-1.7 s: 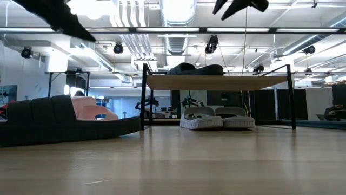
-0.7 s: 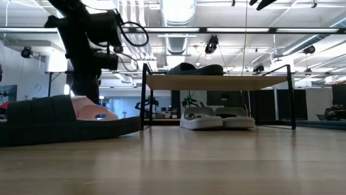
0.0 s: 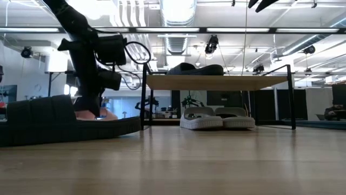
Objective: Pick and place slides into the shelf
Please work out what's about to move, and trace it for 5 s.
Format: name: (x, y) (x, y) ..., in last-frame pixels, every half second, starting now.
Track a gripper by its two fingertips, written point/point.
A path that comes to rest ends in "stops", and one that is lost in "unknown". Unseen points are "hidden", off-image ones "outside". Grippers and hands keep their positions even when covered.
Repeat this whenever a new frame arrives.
pink slide sandal: (97, 115) (97, 115) (91, 83) (97, 42) (171, 55) (212, 73) (232, 94) (252, 115) (256, 120) stops
robot's left gripper: (100, 109)/(100, 113) (102, 115)/(102, 115) (104, 95)/(104, 95) (114, 48)/(114, 48) (191, 58)/(191, 58) (244, 80)/(244, 80) (245, 89)/(247, 95) (218, 38)/(219, 40) (151, 2)/(155, 1) (123, 15)/(127, 12) (114, 24)/(114, 24)
robot's right gripper: (249, 8)/(255, 11) (249, 8)/(255, 12) (250, 8)/(255, 11) (250, 9)/(255, 11) (258, 13)/(261, 15) (272, 10)/(275, 12) (274, 8)/(278, 10) (273, 13)/(276, 15) (269, 16)/(272, 18) (228, 43)/(228, 43) (214, 74)/(214, 74)

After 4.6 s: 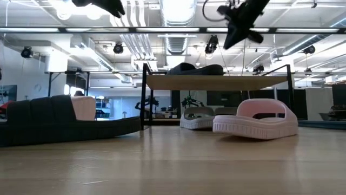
black slide sandal: (195, 69) (192, 69) (189, 69) (185, 69) (185, 69) (185, 69) (185, 69) (184, 69) (182, 69) (178, 68) (166, 65)
robot's left gripper: (120, 16)/(123, 14) (113, 25)/(114, 25) (113, 27)/(113, 27) (111, 26)/(111, 26) (112, 27)/(112, 27) (150, 37)/(151, 37) (169, 56)/(175, 59) (170, 62)/(177, 65) (167, 66)/(171, 69) (169, 69)/(169, 69) (157, 60)/(157, 60)
robot's right gripper: (223, 50)/(223, 50) (214, 75)/(214, 75) (203, 78)/(203, 78) (190, 68)/(190, 68) (202, 74)/(202, 74) (220, 49)/(221, 50) (247, 40)/(253, 41) (252, 48)/(259, 49) stops

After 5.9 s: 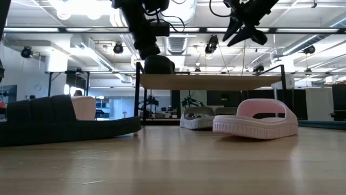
robot's left gripper: (154, 65)/(154, 65) (157, 62)/(157, 63) (151, 61)/(153, 63) (151, 64)/(152, 66) (152, 65)/(153, 66) (152, 64)/(155, 67) (153, 56)/(156, 60) (148, 48)/(151, 50) (141, 45)/(142, 45) (127, 35)/(127, 35) (143, 34)/(143, 33)
robot's right gripper: (223, 42)/(226, 46) (221, 47)/(225, 51) (221, 48)/(225, 52) (221, 48)/(226, 52) (221, 48)/(226, 52) (221, 48)/(226, 53) (223, 54)/(228, 58) (222, 52)/(227, 56) (206, 54)/(208, 57) (191, 63)/(191, 63) (189, 59)/(189, 59)

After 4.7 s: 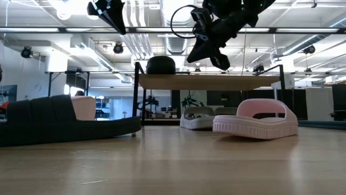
robot's left gripper: (124, 33)/(125, 33) (152, 38)/(152, 37) (168, 53)/(169, 53) (165, 60)/(165, 60) (161, 62)/(161, 62) (161, 36)/(161, 36) (134, 30)/(134, 30) (131, 32)/(131, 32) (124, 38)/(124, 38) (106, 34)/(106, 34) (93, 42)/(93, 42)
robot's right gripper: (187, 61)/(187, 61) (197, 51)/(197, 51) (225, 42)/(225, 42) (232, 47)/(232, 47) (233, 51)/(233, 52) (233, 51)/(233, 51) (243, 49)/(243, 49) (267, 41)/(267, 41) (305, 51)/(307, 54) (274, 73)/(280, 73) (274, 90)/(282, 87)

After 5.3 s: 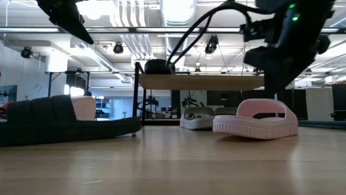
pink slide sandal: (256, 120) (254, 120) (252, 121) (256, 118) (267, 75) (255, 32) (231, 23) (241, 37) (247, 50) (251, 59) (255, 65)
robot's left gripper: (93, 41)/(93, 41) (96, 41)/(96, 41) (99, 43)/(99, 43) (99, 47)/(99, 47) (99, 46)/(99, 46) (98, 46)/(98, 46) (100, 45)/(100, 44) (102, 44)/(102, 44) (105, 42)/(105, 42) (108, 48)/(108, 48) (109, 52)/(110, 52)
robot's right gripper: (267, 98)/(275, 94) (257, 109)/(264, 104) (256, 115)/(264, 110) (258, 115)/(264, 110) (271, 106)/(271, 106) (250, 6)/(250, 6) (224, 16)/(224, 16) (233, 43)/(233, 43) (240, 52)/(240, 52) (238, 59)/(238, 59) (241, 65)/(241, 65)

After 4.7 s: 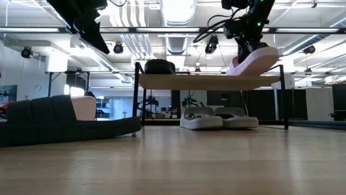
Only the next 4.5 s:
pink slide sandal: (252, 62) (256, 66) (257, 67) (257, 67) (257, 67) (257, 67) (257, 67) (255, 68) (254, 69) (252, 69)
robot's left gripper: (109, 51)/(109, 51) (109, 51)/(109, 51) (109, 51)/(109, 51) (109, 51)/(109, 51) (109, 51)/(109, 51) (109, 51)/(109, 51) (108, 51)/(109, 51) (108, 52)/(108, 52) (108, 53)/(108, 52) (107, 58)/(107, 58)
robot's right gripper: (239, 62)/(239, 62) (243, 68)/(243, 68) (245, 69)/(244, 67) (249, 70)/(246, 66) (259, 59)/(259, 56) (270, 46)/(271, 47) (281, 59)/(281, 59) (273, 66)/(273, 66) (275, 56)/(275, 56) (306, 59)/(306, 59)

